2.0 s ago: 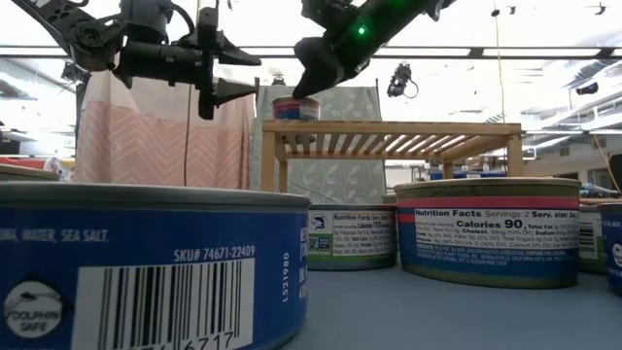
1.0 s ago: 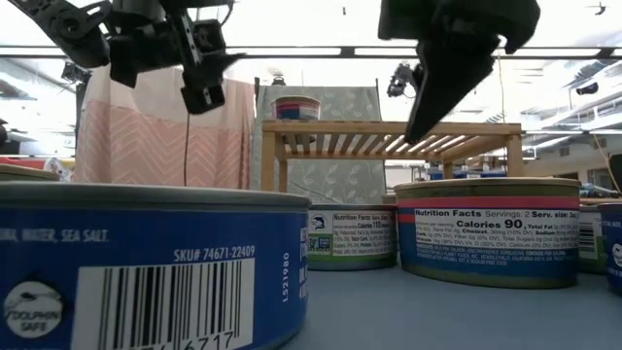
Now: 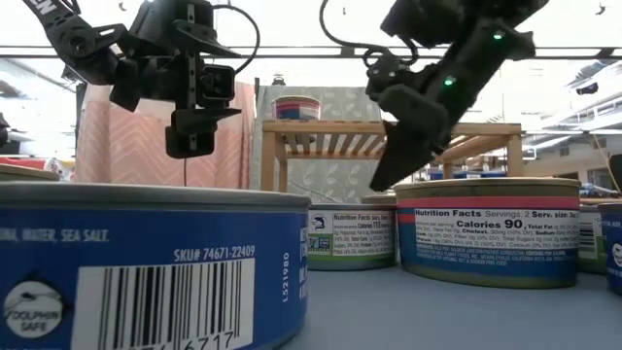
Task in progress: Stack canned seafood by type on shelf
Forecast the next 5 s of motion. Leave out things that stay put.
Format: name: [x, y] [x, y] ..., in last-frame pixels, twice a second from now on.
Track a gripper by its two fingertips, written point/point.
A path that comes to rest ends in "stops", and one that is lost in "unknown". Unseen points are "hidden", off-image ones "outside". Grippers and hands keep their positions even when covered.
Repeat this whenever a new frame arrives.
pink and blue salmon can: [400, 217] [400, 217] [400, 217] [372, 217] [355, 218] [347, 218] [340, 218] [339, 218] [339, 218] [341, 208] [345, 193]
robot's left gripper: [238, 107]/[238, 54] [226, 142]/[239, 91] [260, 132]/[268, 86] [273, 117]/[278, 76] [276, 100]/[277, 58] [271, 86]/[267, 39] [203, 141]/[209, 97] [206, 161]/[216, 121] [213, 155]/[223, 115] [243, 165]/[255, 121] [273, 187]/[291, 138]
robot's right gripper: [372, 188]/[378, 188] [404, 109]/[406, 128] [451, 197]/[456, 204] [393, 156]/[399, 167] [402, 159]/[409, 170] [388, 193]/[399, 201] [333, 180]/[347, 191] [349, 159]/[360, 175] [355, 173]/[366, 192] [371, 196]/[383, 211] [362, 194]/[374, 208]

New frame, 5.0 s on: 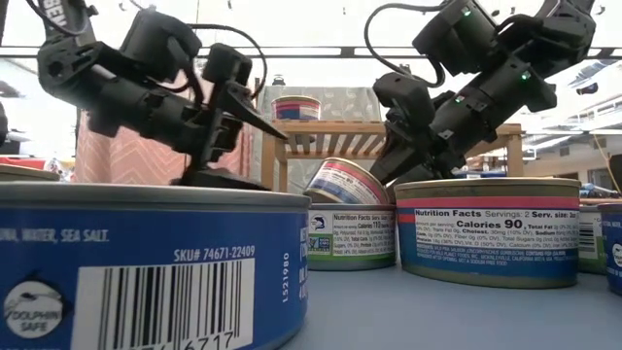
pink and blue salmon can: [345, 193] [343, 214] [349, 218] [342, 218] [336, 218] [340, 213] [347, 204] [353, 199] [348, 197] [336, 195] [333, 193]
robot's left gripper: [273, 187]/[291, 138] [287, 212]/[310, 164] [280, 205]/[299, 157] [278, 199]/[297, 151] [272, 211]/[294, 163] [281, 223]/[306, 176] [290, 217]/[313, 173] [306, 223]/[331, 181] [326, 193]/[342, 151] [333, 192]/[350, 147] [337, 190]/[354, 144]
robot's right gripper: [362, 194]/[374, 208] [359, 191]/[372, 205] [346, 161]/[354, 179] [345, 198]/[355, 210] [336, 166]/[344, 179] [361, 199]/[371, 208] [364, 203]/[374, 211] [366, 205]/[375, 213] [376, 218]/[384, 226] [365, 204]/[373, 213] [359, 194]/[366, 205]

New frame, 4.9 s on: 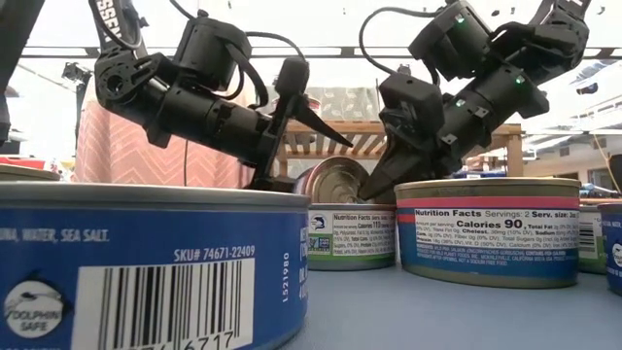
pink and blue salmon can: [333, 193] [331, 193] [331, 189] [335, 190] [341, 191] [344, 191] [350, 185] [361, 54] [304, 38] [288, 53] [286, 67]
robot's left gripper: [337, 190]/[354, 143] [338, 187]/[349, 139] [324, 193]/[331, 141] [322, 195]/[330, 142] [326, 206]/[341, 154] [326, 199]/[342, 159] [328, 195]/[343, 156] [358, 47]/[349, 14] [288, 24]/outside [273, 61]/[269, 35] [277, 82]/[277, 55]
robot's right gripper: [360, 195]/[366, 206] [359, 193]/[366, 204] [349, 175]/[354, 188] [344, 171]/[350, 183] [344, 172]/[350, 183] [344, 172]/[350, 184] [358, 129]/[363, 141] [409, 95]/[413, 105] [412, 95]/[417, 104] [400, 89]/[405, 99] [393, 98]/[399, 108]

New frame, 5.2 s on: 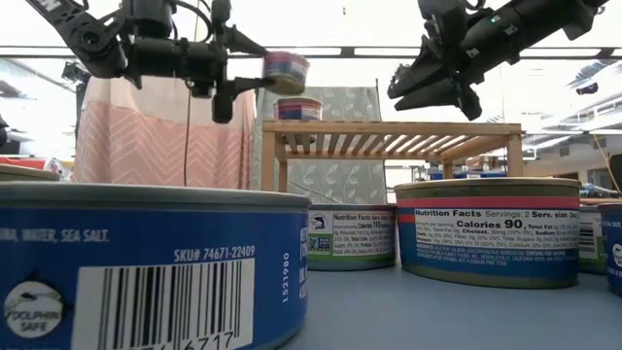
pink and blue salmon can: [286, 73] [288, 82] [296, 79] [298, 80] [352, 121] [418, 171] [445, 191] [443, 191] [443, 191] [441, 188] [418, 153]
robot's left gripper: [275, 80]/[274, 54] [275, 91]/[277, 65] [283, 86]/[287, 60] [284, 87]/[288, 61] [296, 87]/[298, 55] [293, 37]/[283, 2] [294, 16]/outside [293, 22]/outside [289, 17]/outside [278, 23]/outside [226, 93]/[233, 56]
robot's right gripper: [389, 97]/[395, 108] [376, 99]/[383, 110] [375, 100]/[381, 111] [375, 100]/[381, 110] [376, 97]/[382, 108] [376, 93]/[379, 101] [425, 112]/[415, 117] [463, 153]/[431, 159] [445, 147]/[428, 152] [463, 202]/[446, 202] [423, 167]/[417, 167]

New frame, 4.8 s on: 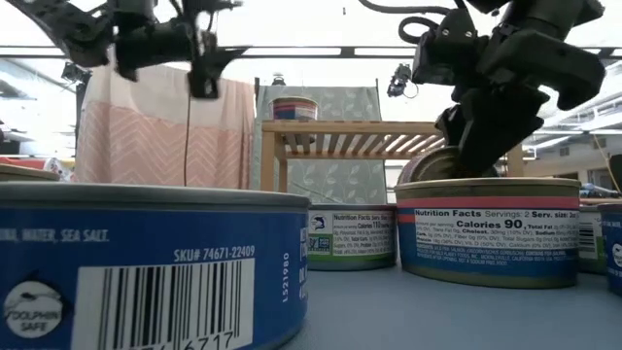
pink and blue salmon can: [437, 185] [390, 105] [343, 26] [309, 0] hidden hidden hidden [292, 0] [292, 1] [292, 2] [290, 20]
robot's left gripper: [250, 48]/[245, 7] [218, 104]/[227, 73] [242, 53]/[238, 22] [242, 11]/outside outside outside outside outside outside outside [288, 6]/[286, 8]
robot's right gripper: [450, 188]/[439, 190] [370, 83]/[367, 79] [342, 35]/[340, 19] outside outside outside outside outside outside outside outside

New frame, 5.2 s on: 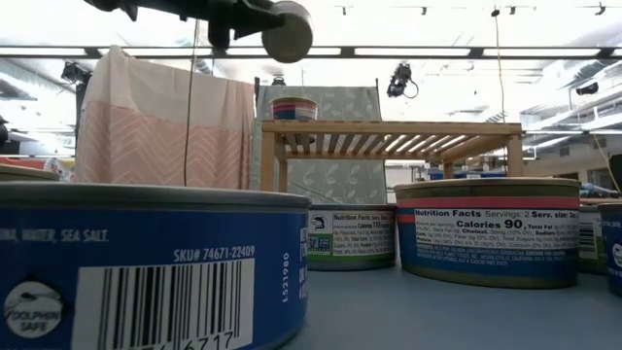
pink and blue salmon can: [288, 32] [277, 60] [287, 78] [291, 79] [287, 79] [289, 83] [294, 87] stops
robot's left gripper: [284, 11]/[285, 21] [279, 37]/[276, 57] [292, 59]/[289, 81] [294, 58]/[293, 77] [293, 53]/[293, 72] [298, 61]/[297, 82] [301, 49]/[300, 67] [249, 8]/outside [205, 13]/outside [204, 19]/outside [204, 22]/outside
robot's right gripper: outside outside outside [319, 1]/outside [319, 1]/outside [318, 1]/outside [317, 0]/outside [326, 25]/[346, 33] [317, 71]/[336, 74] [316, 89]/[317, 89] [309, 91]/[311, 91]

